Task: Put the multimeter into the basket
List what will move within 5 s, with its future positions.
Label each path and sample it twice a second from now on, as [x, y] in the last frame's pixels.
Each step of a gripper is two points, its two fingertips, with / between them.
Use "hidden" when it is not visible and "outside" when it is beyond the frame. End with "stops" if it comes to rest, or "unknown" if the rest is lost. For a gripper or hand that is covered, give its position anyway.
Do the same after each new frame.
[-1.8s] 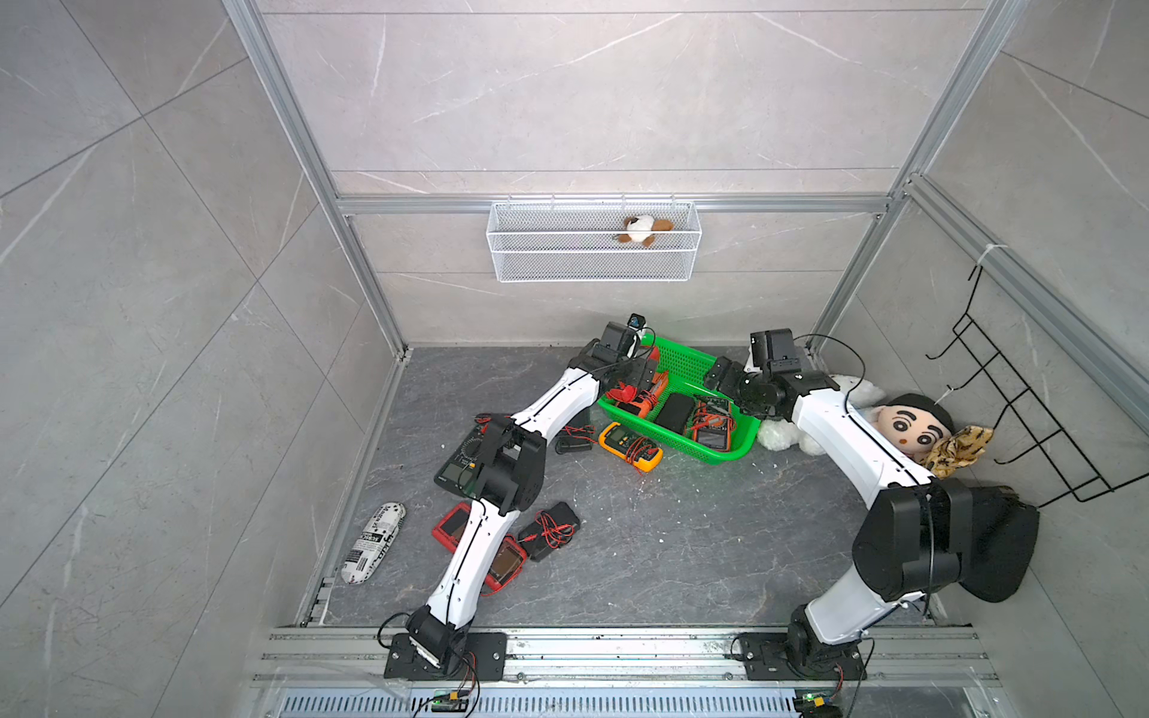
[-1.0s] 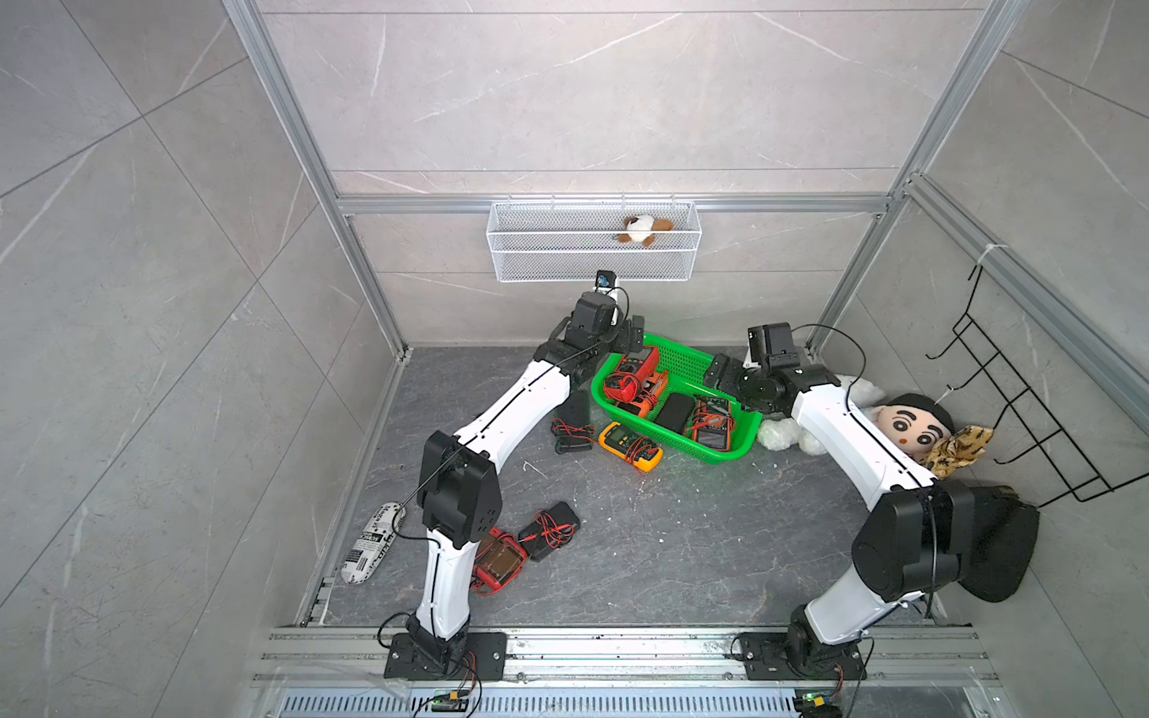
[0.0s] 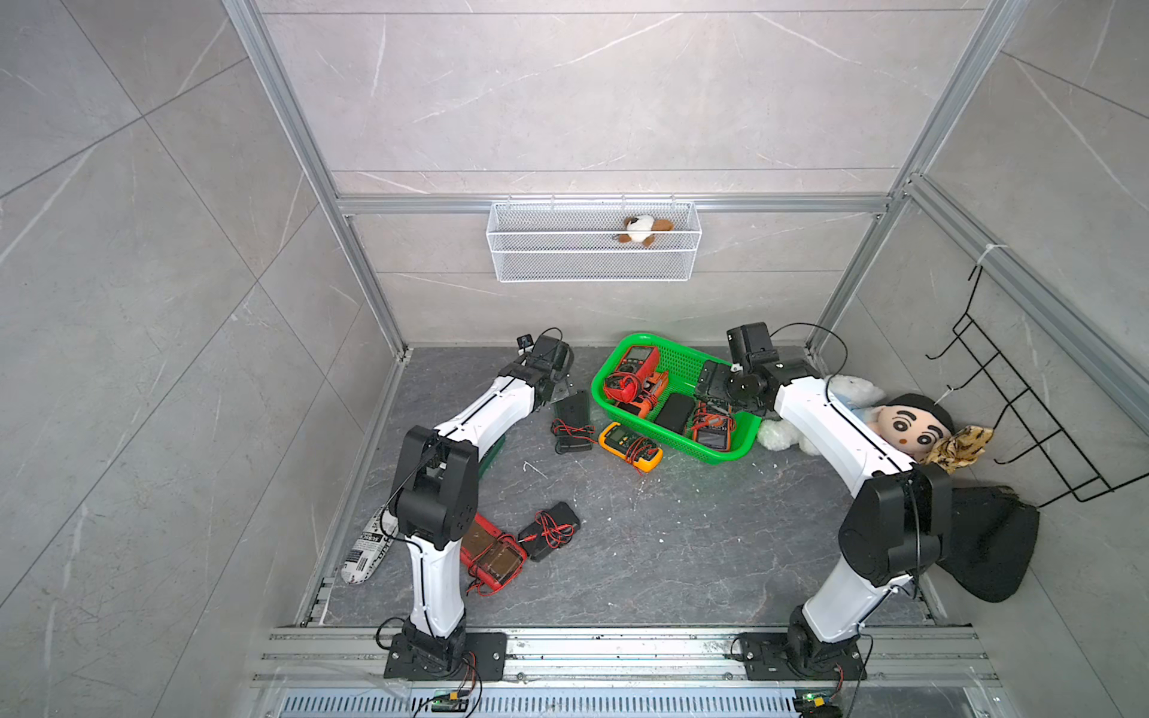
large black multimeter with red leads: [573, 422] [573, 422] [573, 422] [574, 422] [571, 421] [564, 422] [559, 423] [554, 420] [549, 417] [579, 379] [606, 362]
robot's left gripper: [526, 397]/[562, 384] [543, 414]/[579, 402] [549, 421]/[585, 411] [553, 427]/[590, 422] [548, 425]/[586, 423] [535, 426]/[574, 426] [536, 429]/[575, 432] [541, 433]/[567, 435] [525, 430]/[558, 433] [554, 385]/[590, 388] [588, 378]/[622, 384]
robot's right gripper: [701, 383]/[743, 399] [700, 384]/[742, 399] [698, 385]/[740, 400] [694, 387]/[736, 402] [689, 388]/[730, 402] [684, 389]/[725, 402] [681, 390]/[723, 403] [680, 387]/[721, 399] [670, 385]/[708, 399] [640, 363]/[666, 379] [629, 353]/[650, 369]

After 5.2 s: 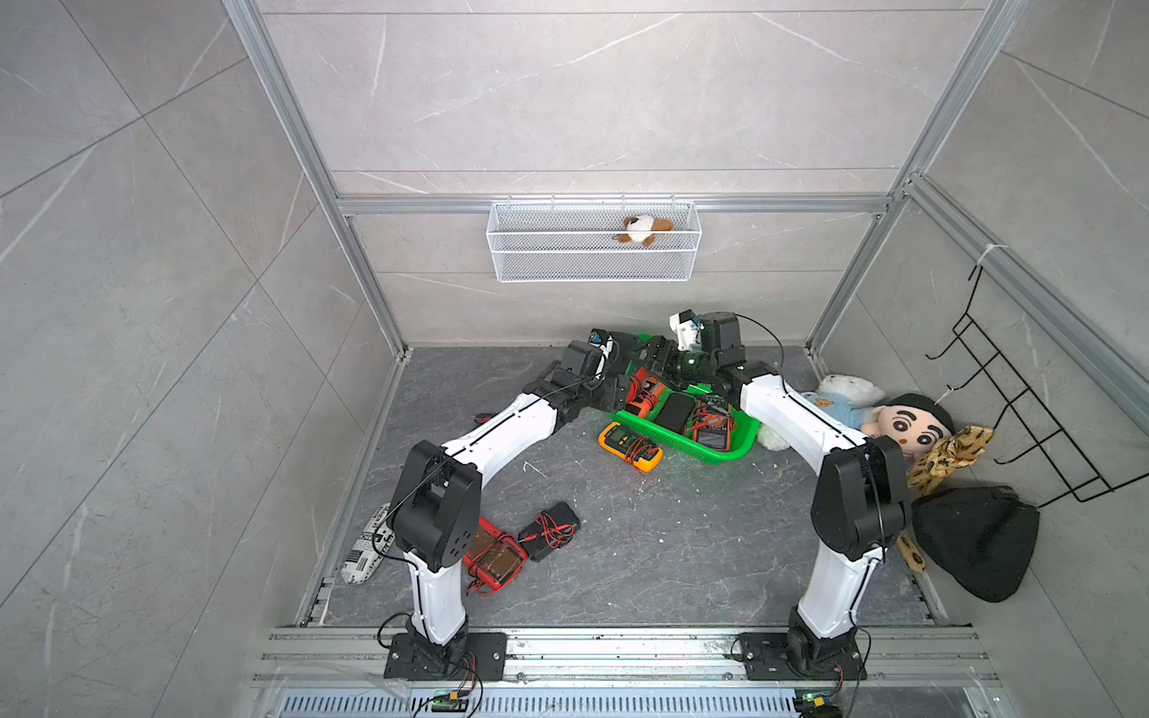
large black multimeter with red leads: [614, 363] [628, 370] [643, 368] [679, 365] [681, 372] [673, 381] [673, 388] stops
robot's left gripper: [594, 380]/[628, 387] [608, 385]/[640, 394] [612, 378]/[649, 386] [604, 359]/[643, 364] [589, 358]/[629, 358] [585, 359]/[626, 357] [580, 363]/[620, 360] [574, 371]/[613, 365] [519, 419]/[554, 399] [502, 433]/[532, 406] [500, 445]/[530, 417]
robot's right gripper: [627, 354]/[646, 370] [628, 358]/[639, 367] [644, 357]/[650, 362] [699, 356]/[705, 363] [690, 359]/[696, 365] [672, 369]/[677, 375] [672, 373]/[687, 388] [679, 386]/[702, 399] [661, 390]/[694, 395] [614, 440]/[652, 424] [621, 461]/[658, 443]

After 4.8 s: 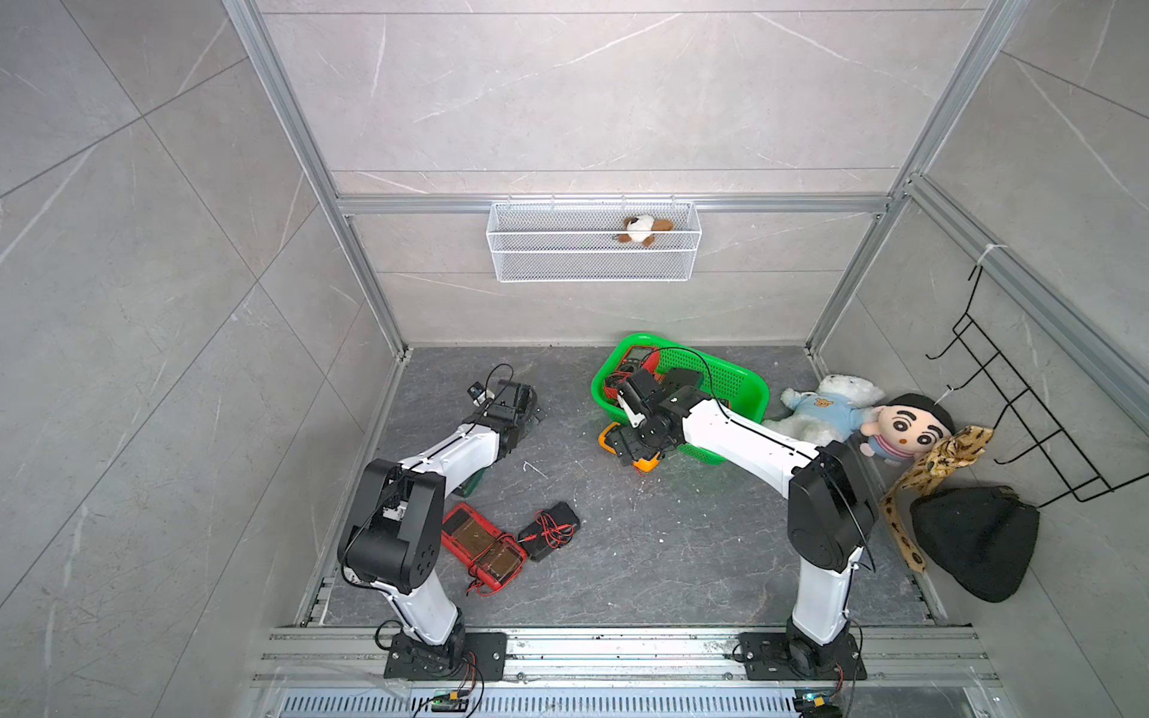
yellow multimeter: [630, 445] [627, 447] [612, 445] [608, 444] [607, 445] [598, 443] [582, 438] [639, 406] [715, 404] stops
robot's left gripper: [502, 438]/[531, 410] [497, 446]/[527, 417] [495, 448]/[524, 419] [495, 446]/[524, 416] [494, 446]/[523, 417] [493, 446]/[522, 417] [482, 447]/[512, 417] [464, 431]/[495, 399] [473, 433]/[505, 404] stops
robot's right gripper: [620, 453]/[658, 435] [618, 470]/[654, 451] [591, 476]/[622, 456] [589, 448]/[627, 431] [588, 457]/[625, 443] [585, 447]/[609, 439] [567, 442]/[594, 431] [606, 393]/[639, 386] [702, 396]/[735, 402] [710, 400]/[741, 409] [706, 403]/[736, 412]

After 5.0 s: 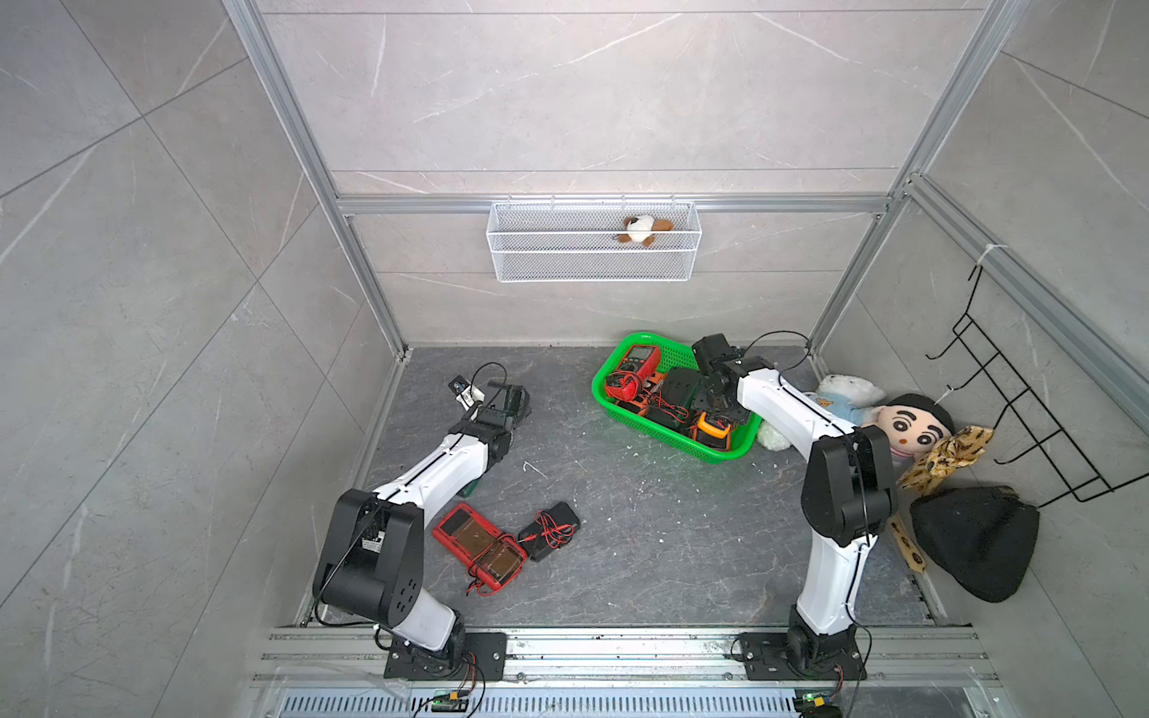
small black multimeter with red leads: [548, 530] [548, 530] [548, 530] [548, 530] [548, 530] [548, 530] [547, 530] [546, 530] [568, 503] [578, 490] [578, 490]
robot's left gripper: [479, 430]/[510, 401] [479, 431]/[511, 402] [480, 431]/[512, 402] [479, 431]/[511, 402] [470, 447]/[502, 417] [488, 483]/[507, 466] [516, 502]/[528, 493] [523, 514]/[527, 512] [547, 490]/[549, 489] [539, 482]/[546, 476] [491, 486]/[521, 455]
robot's right gripper: [706, 403]/[736, 412] [692, 405]/[721, 413] [691, 407]/[721, 414] [686, 402]/[728, 414] [660, 398]/[704, 405] [604, 473]/[645, 461] [583, 525]/[615, 496] [576, 530]/[605, 501] [586, 489]/[620, 469] [591, 460]/[627, 445] [570, 479]/[610, 461]

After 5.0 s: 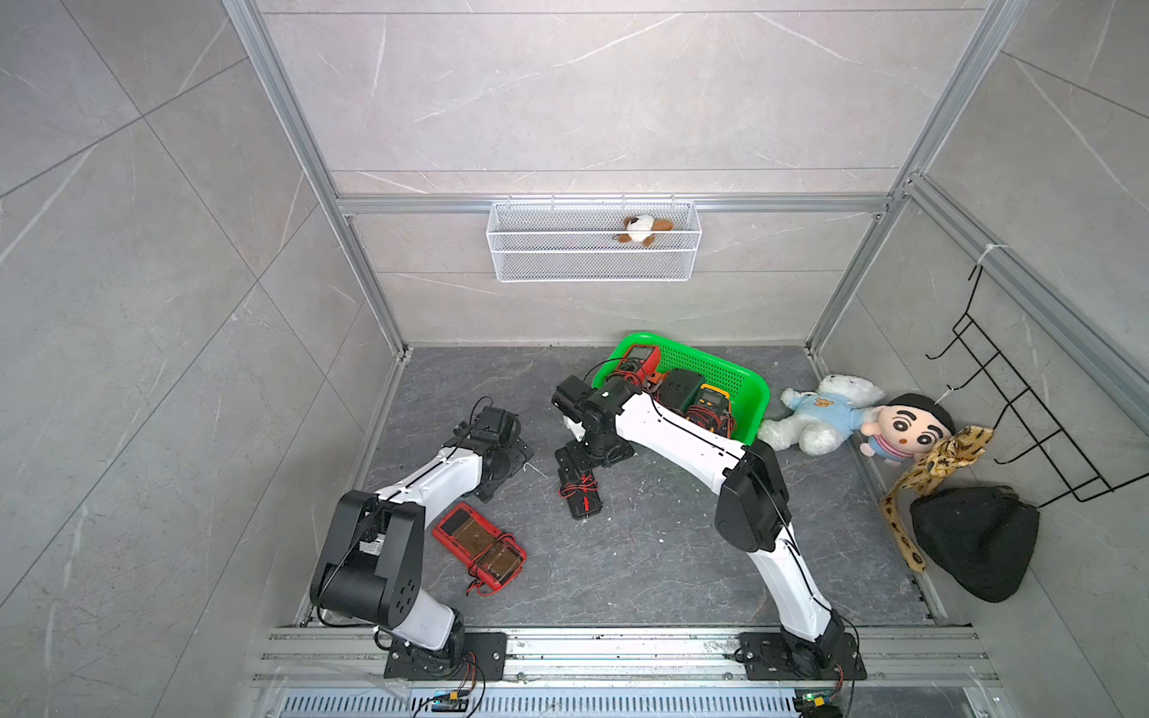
small black multimeter with red leads: [578, 490] [578, 490] [578, 485] [583, 483] [618, 413] [693, 364] [729, 353] [741, 342] [749, 370] [762, 413] [749, 407]
robot's left gripper: [491, 486]/[521, 455] [484, 489]/[514, 458] [482, 491]/[512, 459] [483, 485]/[513, 454] [481, 485]/[511, 453] [479, 483]/[510, 452] [481, 477]/[511, 446] [484, 466]/[513, 435] stops
robot's right gripper: [570, 479]/[610, 461] [562, 495]/[600, 475] [561, 479]/[587, 466] [565, 476]/[591, 464] [599, 400]/[630, 393] [678, 343]/[712, 345] [731, 327]/[765, 334] [728, 304]/[761, 313] [738, 348]/[773, 354] [748, 393]/[782, 402] [738, 386]/[768, 396]

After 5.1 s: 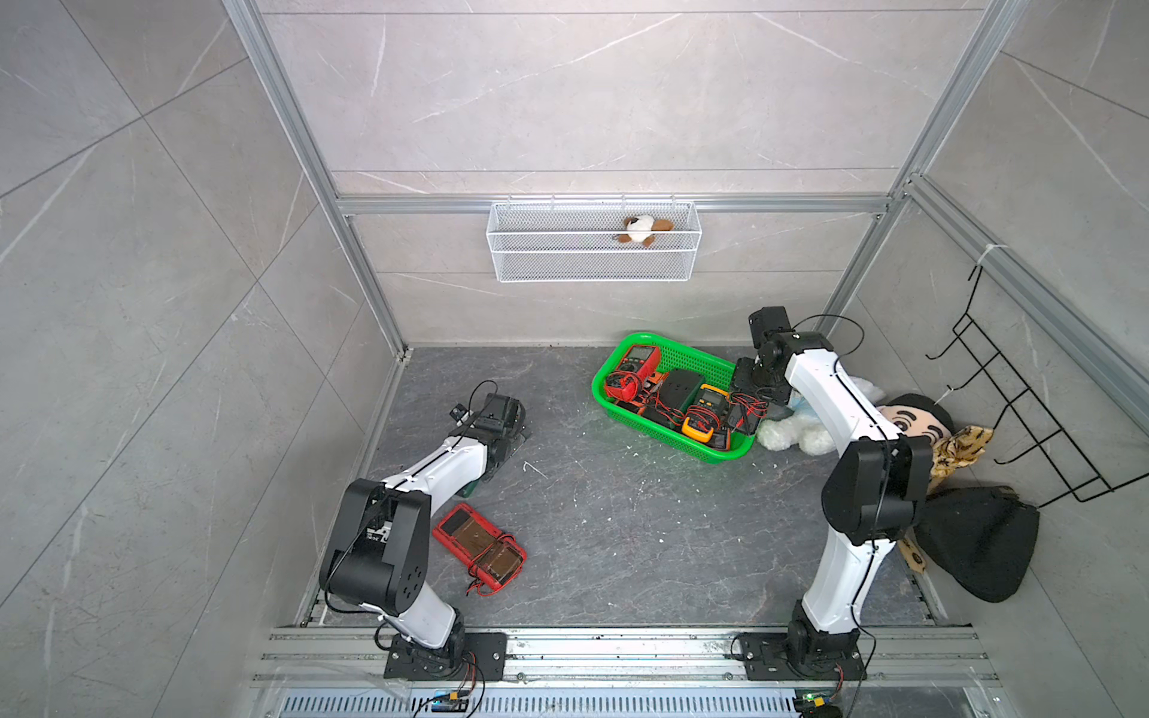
robot's left gripper: [486, 463]/[515, 432] [488, 465]/[517, 435] [489, 466]/[517, 435] [489, 463]/[518, 432] [490, 462]/[518, 431] [490, 462]/[519, 431] [490, 462]/[519, 431] [489, 462]/[518, 431] [470, 471]/[499, 436] [449, 540]/[474, 498] [457, 559]/[483, 518]
robot's right gripper: [738, 387]/[769, 396] [735, 386]/[764, 397] [733, 389]/[761, 400] [726, 389]/[767, 402] [734, 389]/[768, 401] [734, 392]/[752, 399] [728, 399]/[745, 408] [724, 400]/[748, 411] [719, 399]/[762, 413] [705, 401]/[750, 409] [701, 394]/[746, 402]

